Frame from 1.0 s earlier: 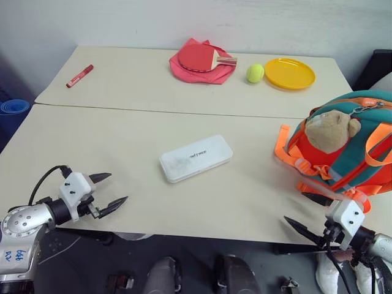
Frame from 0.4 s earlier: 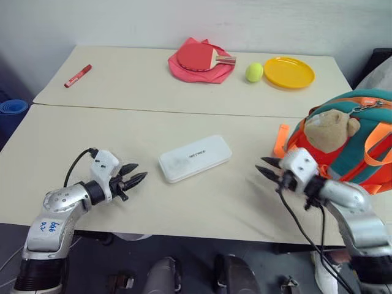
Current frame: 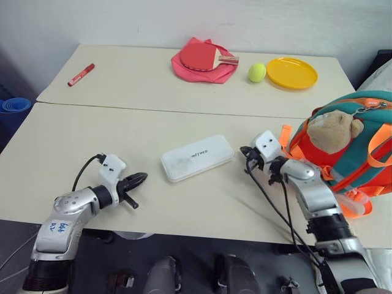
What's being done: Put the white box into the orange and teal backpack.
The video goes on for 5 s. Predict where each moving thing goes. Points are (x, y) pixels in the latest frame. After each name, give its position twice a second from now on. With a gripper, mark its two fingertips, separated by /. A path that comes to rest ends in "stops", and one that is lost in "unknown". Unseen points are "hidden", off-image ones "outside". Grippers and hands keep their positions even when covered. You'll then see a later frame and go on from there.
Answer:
white box: (196, 159) (193, 160) (193, 167) (200, 180) (206, 182) (206, 182) (206, 182) (203, 172) (192, 170) (170, 157) (138, 134)
orange and teal backpack: (350, 145) (348, 143) (348, 144) (351, 145) (353, 146) (353, 146) (353, 146) (351, 145) (350, 145) (323, 146) (280, 154)
beige plush keychain: (333, 131) (326, 129) (327, 129) (330, 131) (334, 133) (335, 133) (335, 133) (331, 132) (331, 131) (296, 133) (238, 153)
left gripper: (148, 175)/(146, 173) (157, 168)/(155, 166) (156, 168)/(155, 166) (159, 180)/(156, 177) (166, 183)/(158, 182) (184, 169)/(175, 175) (193, 178)/(187, 181) (188, 177)/(184, 175) (176, 175)/(173, 170) (156, 163)/(154, 159) (129, 142)/(127, 139)
right gripper: (239, 149)/(241, 147) (228, 150)/(229, 148) (231, 168)/(232, 166) (239, 192)/(241, 190) (248, 192)/(250, 190) (247, 188)/(249, 186) (245, 192)/(247, 189) (311, 213)/(334, 210) (320, 179)/(350, 170) (288, 170)/(309, 161) (245, 195)/(258, 184)

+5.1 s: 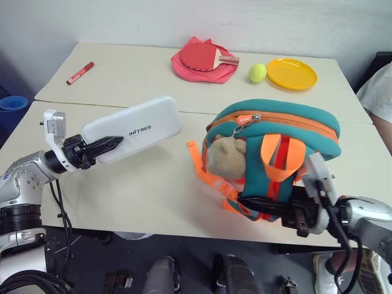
white box: (132, 130) (171, 118) (191, 133) (199, 120) (242, 134) hidden hidden hidden hidden hidden hidden
orange and teal backpack: (271, 156) (276, 152) (279, 153) (280, 149) (283, 155) (285, 155) (283, 153) (281, 146) (278, 144) (273, 146) (273, 149)
beige plush keychain: (227, 157) (233, 153) (230, 164) (222, 140) (222, 145) (225, 152) (231, 157) (237, 153) (218, 131) (184, 129) (186, 156)
left gripper: (124, 138)/(122, 135) (157, 130)/(154, 127) (171, 143)/(170, 136) (178, 127)/(176, 121) (220, 136)/(220, 129) (227, 152)/(231, 136) (202, 162)/(209, 134) (224, 177)/(227, 137) (224, 146)/(216, 118) (189, 137)/(185, 124) (172, 172)/(169, 154)
right gripper: (237, 200)/(247, 189) (246, 188)/(254, 180) (244, 187)/(253, 179) (249, 189)/(258, 181) (250, 195)/(259, 186) (249, 192)/(259, 184) (248, 185)/(258, 179) (246, 177)/(256, 171) (245, 174)/(255, 169) (253, 173)/(262, 168) (268, 181)/(281, 169)

